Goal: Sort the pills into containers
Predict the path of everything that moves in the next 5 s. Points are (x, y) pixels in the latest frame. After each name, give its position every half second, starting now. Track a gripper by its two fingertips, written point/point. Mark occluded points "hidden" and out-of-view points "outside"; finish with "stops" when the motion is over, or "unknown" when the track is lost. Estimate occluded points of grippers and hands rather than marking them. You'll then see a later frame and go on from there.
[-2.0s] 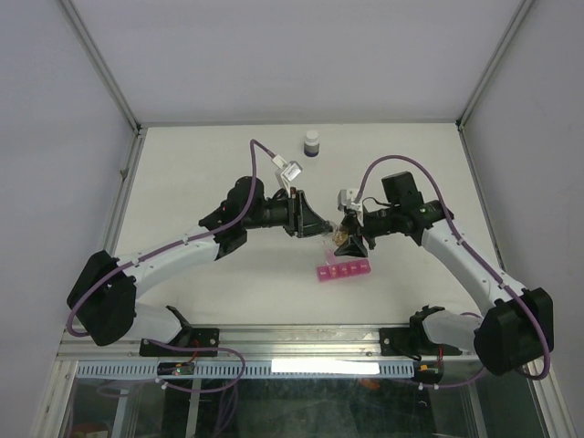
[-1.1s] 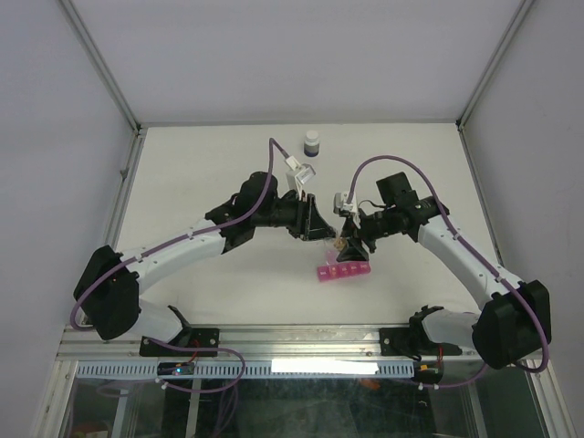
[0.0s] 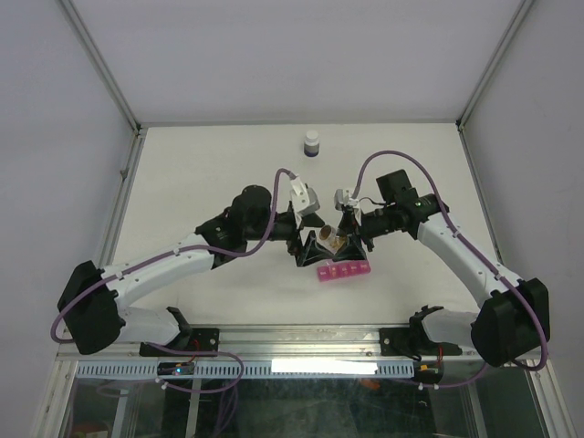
robot's left gripper: (325, 225)/(334, 255) (304, 226)/(316, 258) (298, 217)/(315, 236) (313, 216)/(328, 222) (322, 224)/(335, 229) (329, 230)/(337, 234) (330, 234)/(335, 245) (325, 228)/(330, 261) (308, 219)/(322, 247) (319, 213)/(336, 221) (323, 226)/(339, 232)

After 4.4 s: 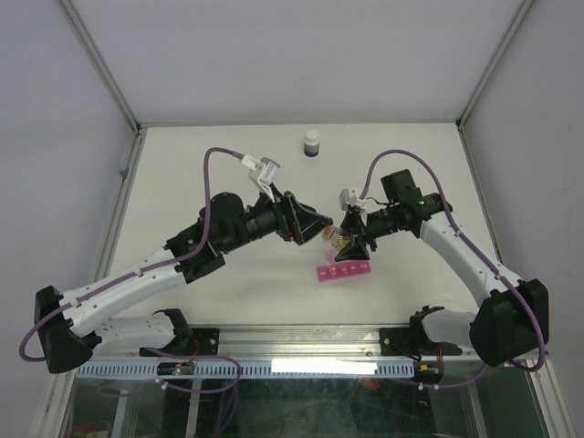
robot's left gripper: (316, 211)/(332, 220) (322, 226)/(339, 232) (327, 230)/(337, 234) (332, 233)/(338, 243) (331, 226)/(333, 260) (310, 227)/(324, 258) (315, 219)/(330, 228) (324, 226)/(340, 232) (330, 232)/(339, 236) (335, 234)/(339, 245) (321, 229)/(329, 266)

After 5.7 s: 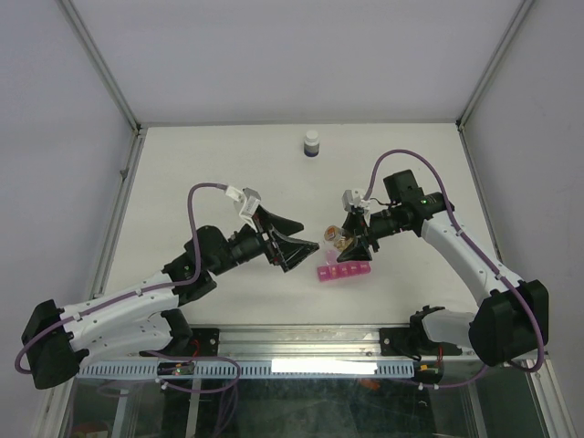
robot's left gripper: (303, 225)/(318, 244) (310, 225)/(328, 236) (325, 225)/(338, 233) (332, 232)/(340, 237) (334, 235)/(337, 249) (316, 225)/(323, 260) (308, 220)/(322, 236) (325, 226)/(338, 233) (332, 231)/(340, 236) (335, 235)/(340, 247) (336, 224)/(333, 262)

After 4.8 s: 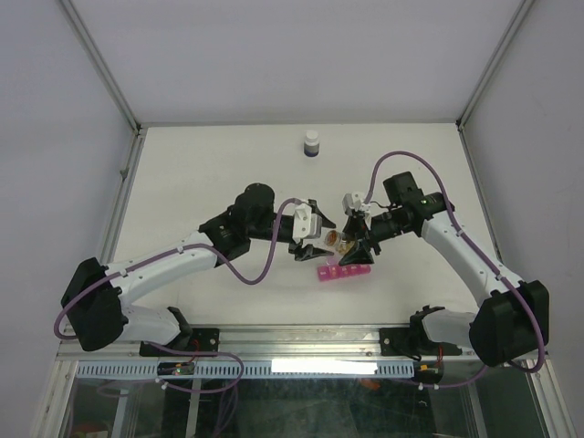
robot's left gripper: (336, 229)/(335, 254) (320, 226)/(326, 263) (316, 227)/(328, 240) (326, 228)/(340, 236) (331, 231)/(340, 236) (332, 234)/(342, 240) (336, 237)/(340, 250) (334, 225)/(334, 263) (312, 226)/(324, 251) (326, 228)/(340, 237) (329, 232)/(340, 238)

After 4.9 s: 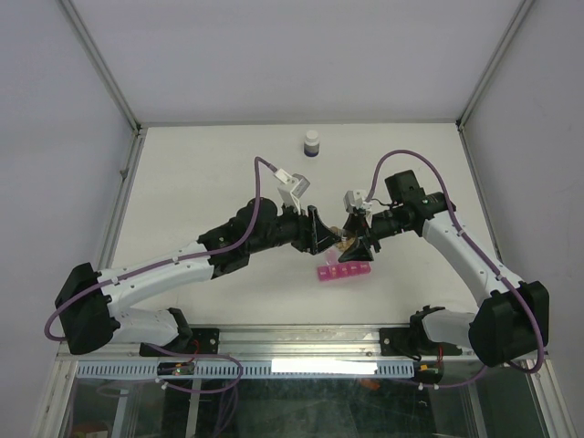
robot's left gripper: (328, 231)/(341, 238) (333, 234)/(341, 239) (334, 232)/(334, 257) (317, 226)/(326, 261) (326, 225)/(338, 239) (332, 231)/(344, 240) (335, 235)/(342, 244) (323, 225)/(333, 260) (320, 223)/(336, 242) (330, 223)/(343, 235) (337, 231)/(343, 238)

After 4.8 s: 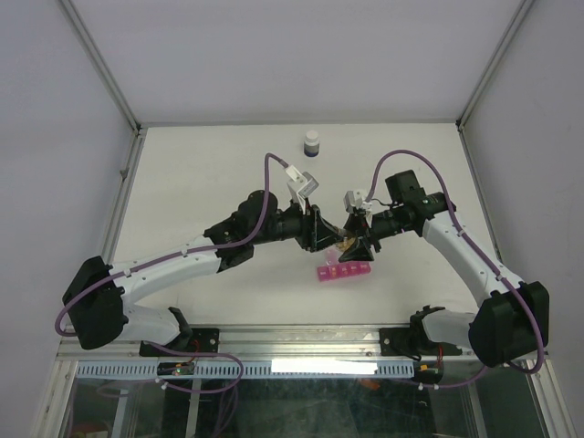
clear pill bottle: (342, 239) (342, 242) (322, 227) (310, 196) (331, 155) (340, 148) (345, 144) (347, 145) (349, 144) (354, 148) (355, 159)
robot's left gripper: (336, 230)/(343, 237) (335, 232)/(341, 239) (308, 214)/(316, 220) (300, 186)/(309, 189) (322, 145)/(332, 148) (336, 135)/(345, 136) (335, 139)/(344, 139) (337, 140)/(346, 139) (338, 135)/(349, 135) (343, 143)/(353, 142) (343, 146)/(359, 143)
robot's right gripper: (339, 258)/(336, 242) (339, 263)/(334, 235) (343, 255)/(341, 224) (351, 231)/(359, 204) (361, 206)/(381, 187) (364, 201)/(386, 185) stops

